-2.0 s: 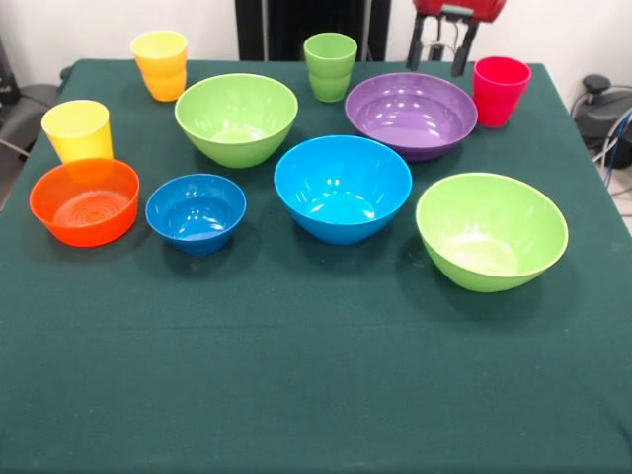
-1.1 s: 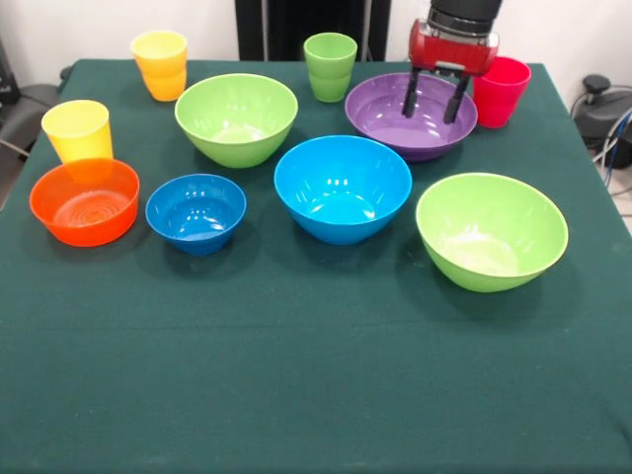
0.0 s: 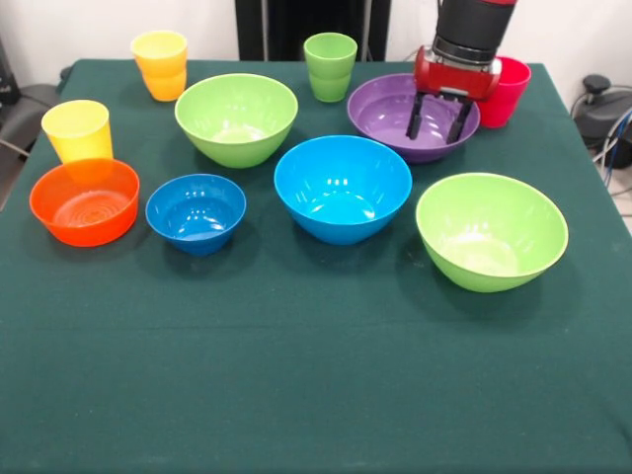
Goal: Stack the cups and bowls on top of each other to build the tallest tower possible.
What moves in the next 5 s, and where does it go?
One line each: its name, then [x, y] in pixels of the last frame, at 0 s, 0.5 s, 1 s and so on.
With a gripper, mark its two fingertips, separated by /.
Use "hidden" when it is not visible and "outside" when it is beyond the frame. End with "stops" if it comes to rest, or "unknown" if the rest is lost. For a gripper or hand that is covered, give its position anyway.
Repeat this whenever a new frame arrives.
purple shallow bowl: [414, 118] [431, 122] [434, 124] [435, 125] [435, 125] [436, 125] [436, 125] [436, 125] [436, 125] [434, 126] [426, 130]
gripper: [450, 144]/[421, 138] [472, 144]/[442, 137] [481, 142]/[450, 135] [488, 139]/[457, 132] [494, 133]/[462, 125] [506, 138]/[474, 130] [508, 154]/[477, 146] [498, 162]/[468, 153] [493, 170]/[463, 161] [488, 173]/[462, 166] [476, 169]/[467, 166]

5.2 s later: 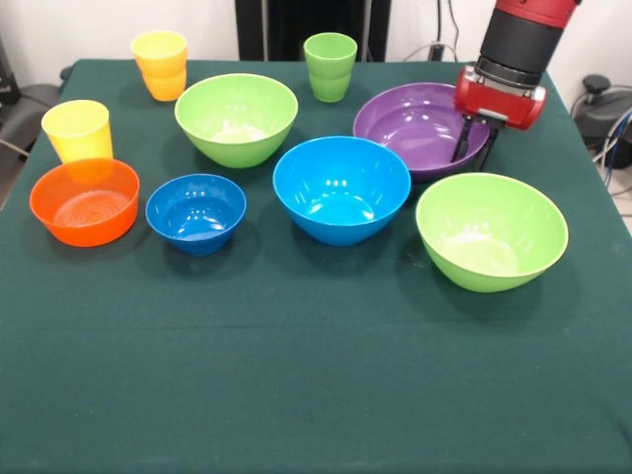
purple shallow bowl: [423, 131] [423, 133] [426, 135] [429, 138] [431, 139] [430, 140] [429, 140] [404, 146] [376, 149] [374, 151] [371, 154]
large light blue bowl: [342, 190] [340, 192] [338, 196] [336, 201] [336, 202] [335, 203] [333, 203] [305, 211] [286, 225] [286, 226] [284, 230]
small dark blue bowl: [196, 213] [196, 213] [196, 213] [196, 213] [196, 213] [196, 213] [196, 213] [189, 214] [172, 218] stops
gripper: [474, 169]/[466, 166] [474, 169]/[466, 166] [480, 165]/[477, 164] [485, 162]/[484, 162] [489, 160]/[489, 160] [489, 159]/[489, 159] [485, 161]/[485, 161] [458, 167]/[458, 167] [430, 171]/[430, 171] stops

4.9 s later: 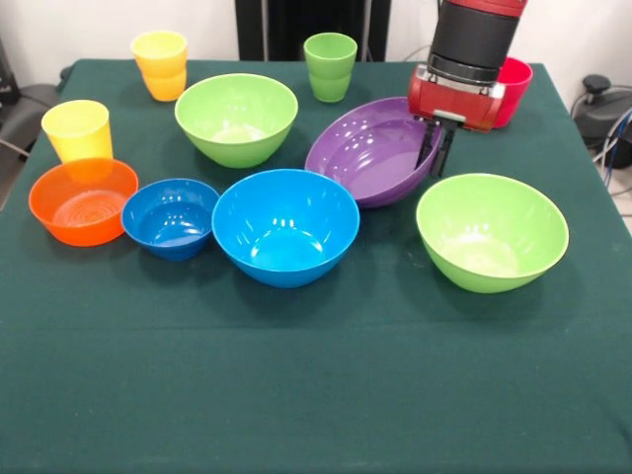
purple shallow bowl: [373, 152] [367, 158] [364, 161] [364, 163] [363, 167] [364, 168] [363, 170] [359, 172] [355, 175] [353, 178] [350, 186]
large light blue bowl: [285, 227] [282, 236] [280, 240] [278, 243] [275, 247] [275, 248] [273, 250] [271, 253] [268, 256] [264, 259] [256, 267]
gripper: [432, 174]/[432, 174] [424, 181]/[424, 181] [425, 182]/[425, 182] [424, 185]/[424, 185] [425, 188]/[425, 188] [426, 189]/[426, 189] [426, 189]/[426, 189] [422, 192]/[422, 192] [419, 195]/[419, 195] [417, 198]/[417, 198] [414, 208]/[414, 208]

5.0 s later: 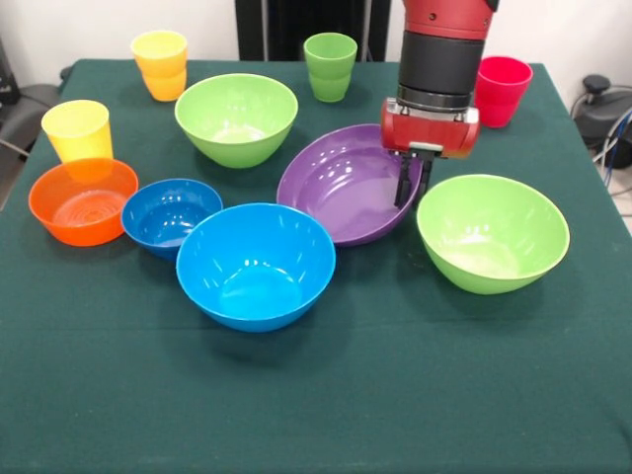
purple shallow bowl: [350, 186] [343, 194] [340, 199] [338, 207] [336, 219] [333, 231] [333, 237] [334, 243] [334, 249] [335, 256] [338, 262]
large light blue bowl: [256, 267] [244, 276] [238, 283] [233, 290] [222, 303] [212, 314] [209, 318] [204, 322] [201, 326] [197, 330] [196, 331]
gripper: [414, 208]/[414, 208] [407, 215]/[407, 215] [406, 220]/[406, 220] [408, 226]/[408, 226] [404, 239]/[404, 239] [404, 250]/[404, 250] [405, 253]/[405, 253] [406, 258]/[406, 258] [408, 264]/[408, 264] [410, 270]/[410, 270] [413, 274]/[413, 274]

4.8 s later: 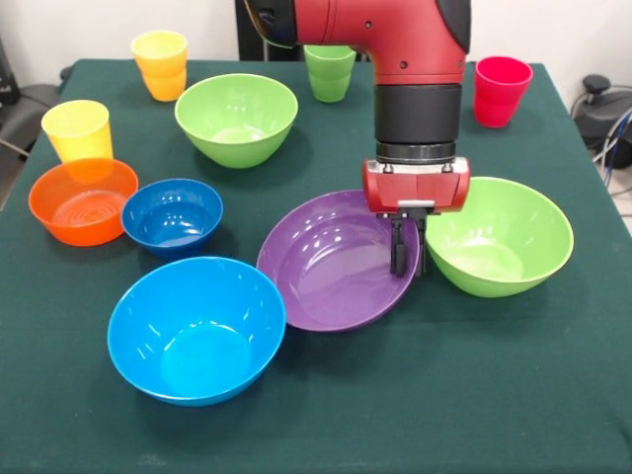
purple shallow bowl: [338, 261] [338, 263] [338, 266] [339, 267] [341, 268] [349, 271] [355, 269] [368, 260] [381, 249] [383, 232] [379, 219]
large green bowl: [496, 236] [496, 236] [496, 236] [496, 236] [496, 236] [496, 236] [502, 233] [511, 229] [522, 223] [528, 218] [528, 217]
gripper: [413, 273]/[413, 273] [413, 276]/[413, 276] [414, 278]/[414, 278] [414, 277]/[414, 277] [415, 275]/[415, 275] [423, 273]/[423, 273] [427, 271]/[427, 271] [438, 266]/[438, 266] [455, 247]/[455, 247] [454, 231]/[454, 231] [451, 223]/[451, 223]

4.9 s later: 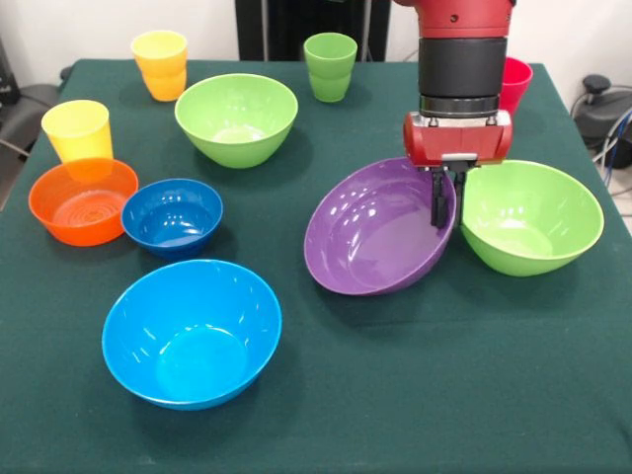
purple shallow bowl: [380, 226] [372, 192] [353, 162] [300, 154] [233, 158] [191, 163] [180, 172] [167, 194] [167, 228] [179, 251] [185, 265]
gripper: [452, 225]/[452, 225] [445, 199]/[445, 199] [433, 166]/[433, 166] [382, 161]/[382, 161] [298, 169]/[298, 169] [271, 175]/[271, 175] [271, 183]/[271, 183] [259, 202]/[259, 202] [257, 241]/[257, 241] [268, 267]/[268, 267] [271, 282]/[271, 282]

